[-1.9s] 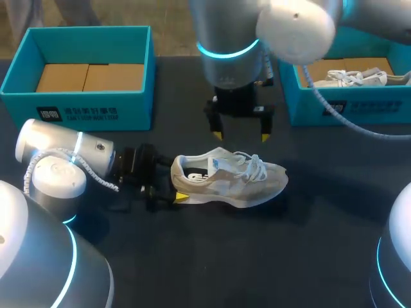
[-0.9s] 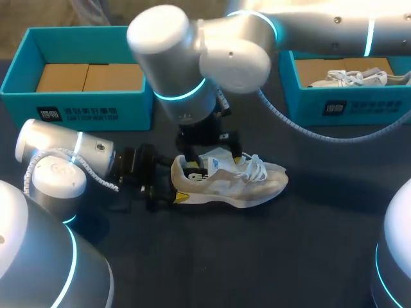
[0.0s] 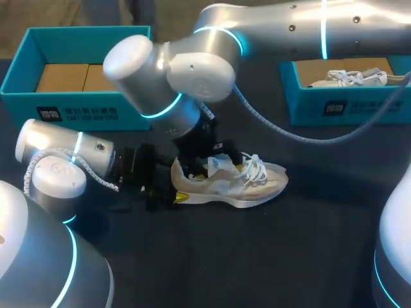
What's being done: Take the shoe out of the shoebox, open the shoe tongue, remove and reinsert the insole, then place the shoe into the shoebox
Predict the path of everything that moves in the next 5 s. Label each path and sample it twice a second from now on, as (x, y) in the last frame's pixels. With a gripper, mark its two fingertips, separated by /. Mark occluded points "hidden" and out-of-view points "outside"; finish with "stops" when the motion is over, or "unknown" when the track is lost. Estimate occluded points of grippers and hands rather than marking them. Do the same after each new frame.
robot's right gripper: (210, 178)/(240, 170) (221, 174)/(249, 164) (237, 166)/(246, 163) (262, 165)/(263, 164) (273, 164)/(274, 164) (274, 173)/(289, 171) (264, 171)/(296, 169) (251, 156)/(286, 155) (219, 132)/(251, 128) (214, 130)/(218, 128) (208, 136)/(208, 136)

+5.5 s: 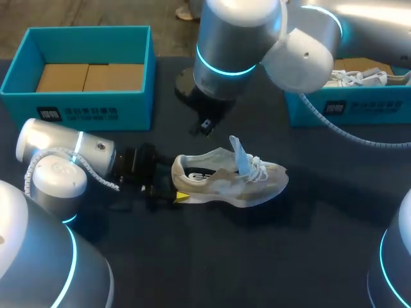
robot's right gripper: (205, 134)/(205, 134) (213, 137)/(213, 137) (211, 151)/(211, 151) (213, 167)/(213, 167) (219, 173)/(219, 173) (220, 172)/(220, 172) (218, 175)/(220, 169) (217, 180)/(220, 170) (216, 185)/(219, 177) (219, 183)/(219, 182) (226, 172)/(226, 171)

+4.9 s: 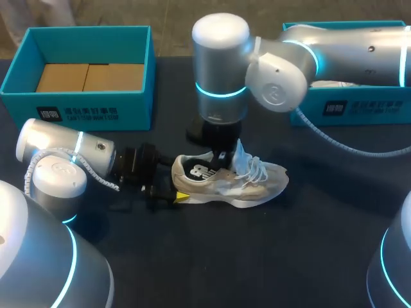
black insole with white logo: (230, 179) (226, 173) (223, 167) (216, 163) (211, 162) (209, 161) (209, 161) (209, 161) (209, 161) (206, 153) (202, 140)
robot's right gripper: (224, 174)/(224, 174) (232, 162)/(232, 161) (221, 150)/(221, 150) (208, 147)/(208, 146) (201, 146)/(201, 146) (198, 148)/(199, 141) (194, 146)/(197, 140) (190, 150)/(193, 145) (189, 152)/(190, 148) (189, 147)/(189, 145) (185, 139)/(185, 138)

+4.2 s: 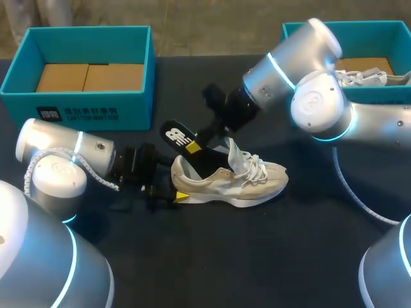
black insole with white logo: (209, 161) (204, 148) (200, 135) (195, 116) (195, 112) (199, 98) (201, 81) (192, 65) (196, 67) (199, 68) (203, 70)
robot's right gripper: (189, 151)/(190, 147) (188, 147)/(188, 146) (185, 124)/(185, 123) (182, 94)/(182, 93) (182, 94)/(182, 94) (184, 85)/(184, 85) (192, 58)/(192, 57) (190, 40)/(190, 40) (194, 41)/(193, 41) (198, 39)/(198, 39) (197, 44)/(197, 44)

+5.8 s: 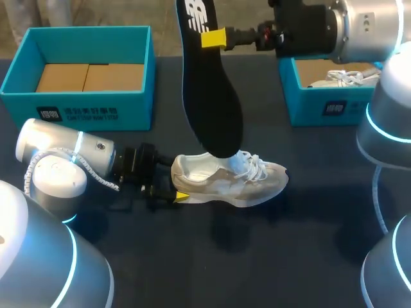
black insole with white logo: (209, 76) (216, 94) (224, 110) (229, 123) (228, 126) stops
robot's left gripper: (189, 172)/(188, 196) (189, 172)/(188, 196) (189, 172)/(188, 196) (189, 172)/(188, 196) (189, 172)/(188, 196) (189, 172)/(188, 196) (184, 167)/(182, 193) (177, 162)/(173, 188) (170, 156)/(167, 181) (166, 151)/(164, 176) (170, 146)/(166, 171)
robot's right gripper: (201, 41)/(201, 41) (206, 58)/(206, 59) (218, 70)/(218, 70) (222, 83)/(222, 83) (222, 88)/(222, 88) stops

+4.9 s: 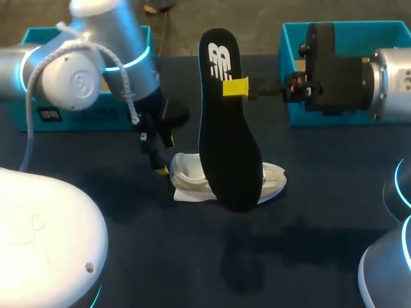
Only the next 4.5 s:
robot's left gripper: (169, 148)/(165, 172) (170, 143)/(167, 169) (171, 142)/(168, 168) (171, 142)/(168, 168) (170, 142)/(168, 168) (170, 142)/(168, 168) (170, 142)/(168, 168) (170, 142)/(168, 168) (179, 137)/(177, 162) (199, 138)/(199, 162)

